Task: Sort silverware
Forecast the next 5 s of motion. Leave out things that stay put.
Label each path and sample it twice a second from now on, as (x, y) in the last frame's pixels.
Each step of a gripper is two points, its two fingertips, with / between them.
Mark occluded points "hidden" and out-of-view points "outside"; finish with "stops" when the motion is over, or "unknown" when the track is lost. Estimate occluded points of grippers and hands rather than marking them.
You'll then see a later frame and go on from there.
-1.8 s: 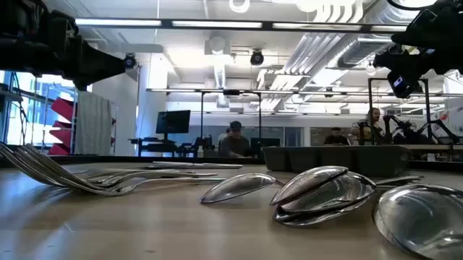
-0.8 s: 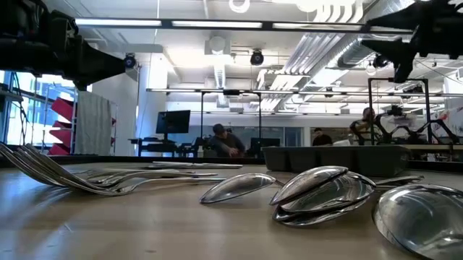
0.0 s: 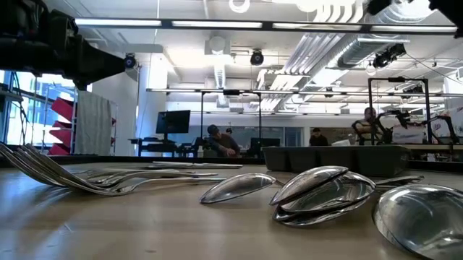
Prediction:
silver spoon: (264, 186) (264, 186) (264, 186) (259, 184) (251, 137) (262, 54) (310, 98) (308, 144) (302, 149) hidden hidden
robot's left gripper: (125, 68)/(125, 63) (125, 69)/(125, 62) (125, 67)/(125, 58) (125, 58)/(125, 49) (125, 59)/(125, 48) (124, 75)/(123, 63) (127, 81)/(128, 71) (127, 81)/(127, 71) stops
robot's right gripper: outside (344, 31)/(325, 47) (310, 118)/(278, 125) (289, 199)/(268, 194) (270, 192)/(269, 192) (264, 41)/(264, 41) (311, 103)/(311, 103) (298, 146)/(298, 146) (299, 156)/(296, 155) (299, 114)/(288, 111) (343, 73)/(314, 81)

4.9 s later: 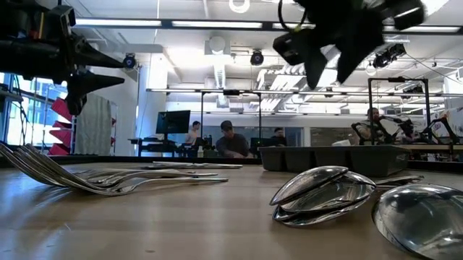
silver spoon: (428, 218) (417, 211) (405, 205) (388, 196) (349, 180) (310, 164) (283, 174) (279, 177) (277, 177) (280, 177) (285, 176)
silver spoon: (425, 225) (414, 218) (403, 211) (387, 202) (348, 187) (310, 173) (315, 177) (318, 178) (314, 178) (315, 179) (318, 179)
silver spoon: (326, 182) (320, 181) (315, 179) (312, 178) (318, 179) (323, 179) (324, 179) (324, 179) (324, 179) (327, 180) (331, 181)
silver spoon: (339, 190) (331, 188) (323, 187) (318, 186) (322, 185) (327, 185) (328, 185) (328, 185) (328, 185) (330, 185) (334, 186)
silver spoon: (338, 198) (331, 197) (323, 196) (319, 195) (326, 194) (332, 193) (333, 193) (333, 193) (333, 193) (340, 196) (348, 199)
silver spoon: (335, 205) (329, 205) (323, 205) (319, 204) (324, 205) (330, 205) stops
robot's right gripper: (336, 81)/(312, 87) (437, 118)/(378, 126) (445, 215)/(390, 205) (439, 187)/(437, 187) (386, 119)/(386, 119) (331, 175)/(331, 175) (323, 177)/(302, 174) (329, 178)/(305, 172) (313, 189)/(299, 184) (344, 144)/(344, 144) (312, 169)/(311, 169)

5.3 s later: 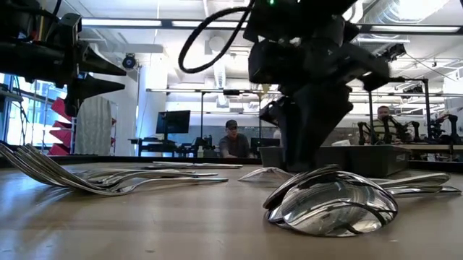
silver spoon: (287, 176) (290, 169) (299, 136) (298, 120) hidden hidden hidden hidden hidden hidden hidden
silver spoon: (320, 179) (320, 179) (320, 179) (320, 179) (320, 179) (320, 179) (320, 179) (318, 179) (331, 129) (319, 152) (306, 181)
robot's right gripper: (299, 162)/(289, 164) (302, 192)/(298, 191) (285, 115)/(285, 115) (296, 130)/(296, 130) (304, 151)/(301, 150) (307, 115)/(295, 111) (347, 99)/(316, 105) (361, 195)/(342, 194) (361, 132)/(360, 132) (326, 149)/(325, 151) (317, 161)/(302, 175)

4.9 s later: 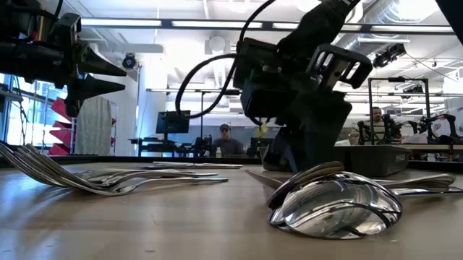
silver spoon: (305, 181) (311, 181) (307, 180) (321, 162) (307, 178) (305, 181) (307, 181) (322, 179) (327, 180) (332, 182) (335, 183)
silver spoon: (336, 180) (335, 181) (311, 178) (315, 140) (324, 175) (326, 179) (326, 179) (325, 178) (314, 178) (303, 178) (295, 177)
silver spoon: (339, 186) (337, 186) (313, 188) (318, 150) (299, 180) (297, 184) (298, 184) (302, 184) stops
silver spoon: (356, 203) (354, 204) (345, 204) (346, 207) (348, 211) (349, 212) (349, 212) (353, 213) (364, 217) (375, 221) (382, 224)
silver spoon: (335, 205) (333, 205) (329, 205) (326, 204) stops
robot's right gripper: (315, 165)/(304, 180) (361, 194)/(328, 192) (338, 197)/(335, 196) (337, 164)/(337, 165) (330, 167)/(312, 168) (358, 173)/(344, 170) (366, 198)/(359, 196) (383, 150)/(382, 150) (325, 139)/(325, 139) (351, 173)/(351, 173) (327, 171)/(322, 174)

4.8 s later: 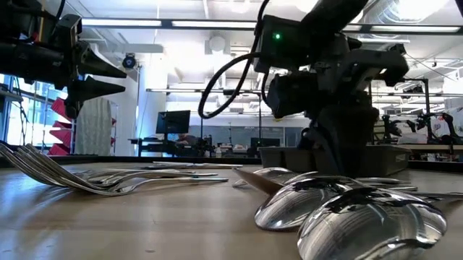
silver spoon: (335, 183) (336, 183) (338, 183) (339, 183) (339, 183) (339, 183) (339, 183) (339, 183) (339, 183) (339, 181) (335, 163)
silver spoon: (297, 178) (291, 176) (286, 173) (281, 153) (283, 114) (295, 139) hidden hidden hidden hidden hidden
robot's right gripper: (344, 182)/(344, 182) (303, 160)/(292, 165) (286, 179)/(280, 178) (273, 152)/(273, 152) (288, 120)/(288, 120) (299, 146)/(297, 146) (303, 109)/(295, 109) (341, 104)/(336, 116) (353, 143)/(342, 158) (346, 192)/(342, 195) (338, 164)/(338, 164)

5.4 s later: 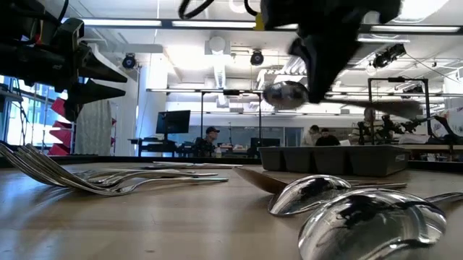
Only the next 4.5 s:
silver spoon: (323, 100) (310, 121) (305, 140) hidden hidden hidden hidden hidden hidden hidden
robot's right gripper: (313, 103)/(313, 103) (307, 122)/(307, 122) (303, 145)/(303, 145) (301, 148)/(299, 148) (304, 144)/(292, 143) (293, 144)/(286, 142) (291, 152)/(286, 149) (289, 152)/(289, 152) (304, 142)/(304, 142) (291, 145)/(291, 145)

